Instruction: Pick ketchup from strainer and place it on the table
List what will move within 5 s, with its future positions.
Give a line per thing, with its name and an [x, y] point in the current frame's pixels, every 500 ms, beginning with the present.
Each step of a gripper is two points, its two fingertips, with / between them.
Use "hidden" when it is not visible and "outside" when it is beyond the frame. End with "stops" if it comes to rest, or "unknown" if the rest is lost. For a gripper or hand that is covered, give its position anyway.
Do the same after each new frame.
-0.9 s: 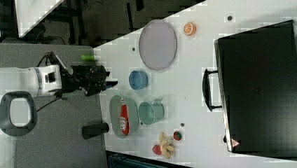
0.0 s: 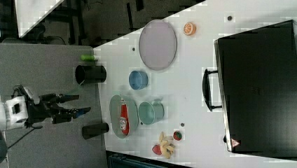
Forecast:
red ketchup bottle: [124, 118] [124, 118] [124, 118] [124, 118] [124, 119] [124, 119] [123, 121] [106, 122] [84, 122] [98, 112] [119, 100]
black robot gripper: [79, 97]/[90, 109] [88, 106]/[95, 113] [96, 115]/[100, 117] [105, 120]/[106, 119] [113, 120]/[115, 119] [122, 119]/[123, 118] [127, 123]/[127, 121] [110, 125]/[110, 123] [89, 124]/[90, 123] [103, 115]/[103, 113] [124, 105]/[124, 101]

